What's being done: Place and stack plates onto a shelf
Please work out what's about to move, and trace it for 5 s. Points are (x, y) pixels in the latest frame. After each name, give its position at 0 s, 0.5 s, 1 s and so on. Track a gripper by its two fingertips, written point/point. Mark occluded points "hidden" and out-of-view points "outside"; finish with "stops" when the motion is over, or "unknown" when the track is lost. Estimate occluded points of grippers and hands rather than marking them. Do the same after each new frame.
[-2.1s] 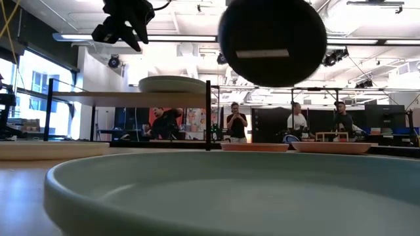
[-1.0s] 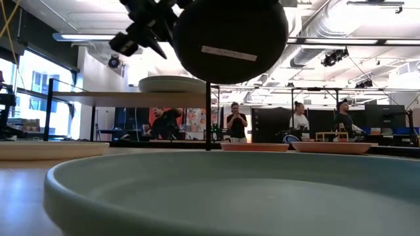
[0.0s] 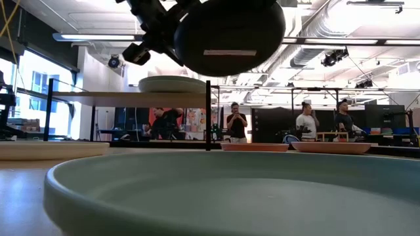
black plate: (230, 35) (229, 35) (225, 33) (224, 37) (202, 44) (181, 52) (172, 67) (171, 79) hidden hidden hidden
robot's left gripper: (182, 64)/(183, 63) (182, 64)/(182, 64) (182, 64)/(182, 64) (183, 67)/(183, 67) (175, 49)/(175, 49) (150, 57)/(150, 57) (140, 77)/(140, 77) (144, 84)/(144, 84) (146, 86)/(148, 84) (151, 74)/(155, 71) (164, 45)/(167, 40)
robot's right gripper: (266, 10)/(266, 10) (265, 13)/(265, 13) (272, 10)/(260, 14) outside outside (251, 1)/(246, 4) (244, 18)/(243, 20) (244, 23)/(244, 25) (244, 23)/(244, 25) (245, 23)/(244, 25) (255, 35)/(256, 38)

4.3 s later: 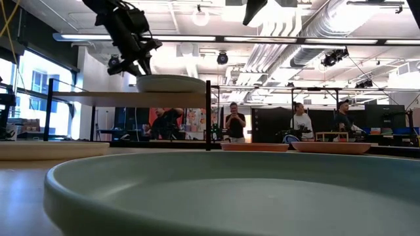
pink plate: (331, 147) (331, 147) (331, 147) (331, 147) (332, 147) (333, 147) (333, 147) (328, 134) (298, 103) (271, 73) (258, 56)
robot's left gripper: (148, 83)/(152, 81) (155, 61)/(159, 58) (169, 23)/(171, 17) (173, 4)/outside (174, 11)/(176, 4) (174, 16)/(176, 10) (173, 16)/(176, 11) (173, 16)/(176, 11) (173, 17)/(175, 11) (178, 33)/(181, 28) (193, 45)/(197, 40)
robot's right gripper: (244, 23)/(244, 25) (251, 26)/(251, 28) (268, 63)/(270, 65) (300, 111)/(304, 110) (319, 135)/(321, 133) (327, 152)/(330, 149) (327, 152)/(327, 151) (309, 126)/(309, 126) (292, 102)/(292, 102) (265, 59)/(265, 59) (272, 50)/(272, 50)

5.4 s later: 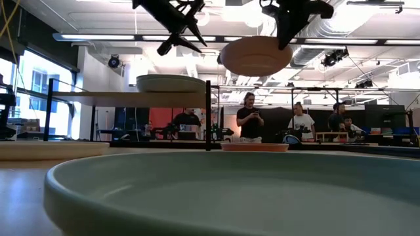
pink plate: (256, 56) (249, 51) (243, 47) (238, 42) (236, 41) (227, 40) (200, 47) (172, 60) (173, 71) stops
robot's left gripper: (202, 52)/(206, 47) (204, 53)/(209, 48) (205, 53)/(210, 47) (206, 51)/(207, 51) (206, 51)/(207, 51) (200, 55)/(200, 55) (171, 56)/(171, 56) (144, 64)/(144, 64) (146, 76)/(146, 76) (146, 81)/(148, 80) (147, 79)/(152, 76)
robot's right gripper: (279, 50)/(279, 50) (277, 46)/(277, 46) (271, 43)/(271, 43) (266, 40)/(266, 40) (266, 39)/(265, 38) (266, 23)/(260, 21) (267, 3)/(263, 2) (263, 1)/outside stops

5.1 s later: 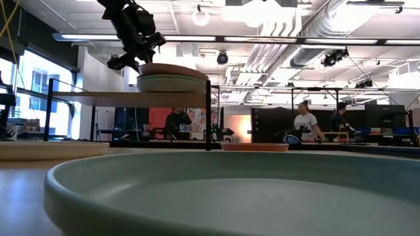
pink plate: (174, 73) (166, 75) (166, 77) (166, 77) (167, 77) (167, 77) (167, 77) (167, 77) (168, 77) (171, 77) (172, 78)
robot's left gripper: (147, 79)/(152, 76) (139, 81)/(145, 78) (140, 74)/(146, 71) (147, 72)/(152, 69) (149, 86)/(155, 84) (151, 86)/(156, 84) (154, 59)/(158, 55) (122, 64)/(127, 63) (120, 81)/(125, 80) (126, 83)/(132, 82) (129, 84)/(134, 82)
robot's right gripper: (261, 0)/outside (264, 2)/(261, 1) (264, 2)/(261, 1) (264, 2)/(261, 1) (262, 1)/(260, 0) (262, 1)/outside (264, 10)/(263, 11) (256, 30)/(256, 32) stops

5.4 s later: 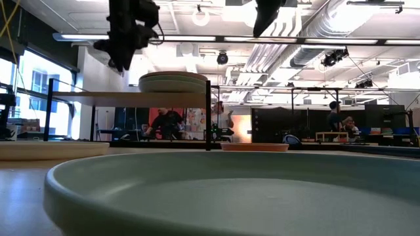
orange plate: (255, 147) (255, 147) (255, 147) (255, 147) (255, 147) (255, 147) (264, 147) (272, 133) (266, 101) (246, 67) (219, 40)
robot's left gripper: (121, 71)/(126, 70) (118, 47)/(121, 43) (122, 46)/(126, 42) (135, 61)/(139, 57) (139, 75)/(145, 72) (155, 71)/(161, 67) (155, 72)/(161, 68) (155, 70)/(162, 65) (154, 66)/(161, 60) (153, 61)/(161, 55) (157, 55)/(165, 47)
robot's right gripper: (255, 35)/(255, 37) (253, 62)/(254, 65) (267, 104)/(266, 105) (271, 134)/(268, 133) (274, 147)/(271, 145) (275, 155)/(272, 153) (281, 153)/(281, 153) (282, 126)/(281, 126) (289, 90)/(289, 90) (272, 25)/(272, 25) (256, 20)/(256, 20)

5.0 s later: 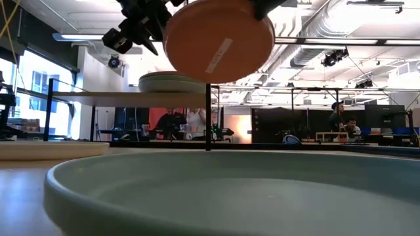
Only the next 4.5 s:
orange plate: (219, 40) (209, 36) (205, 29) (194, 31) (182, 32) (166, 37) (147, 46) (129, 60) (108, 60) (99, 69)
robot's left gripper: (157, 55)/(165, 47) (157, 55)/(165, 48) (161, 52)/(162, 51) (161, 54)/(161, 54) (151, 58)/(152, 58) (131, 51)/(131, 51) (115, 55)/(116, 55) (98, 62)/(98, 62) (75, 58)/(75, 58) (65, 63)/(65, 63)
robot's right gripper: (256, 20)/(256, 20) (243, 17)/(243, 17) (237, 8)/(237, 8) (241, 10)/(238, 10) (253, 4)/(241, 6) (259, 3)/(251, 7) (253, 29)/(248, 30) (253, 48)/(249, 49) (256, 56)/(252, 56) (257, 58)/(253, 58)

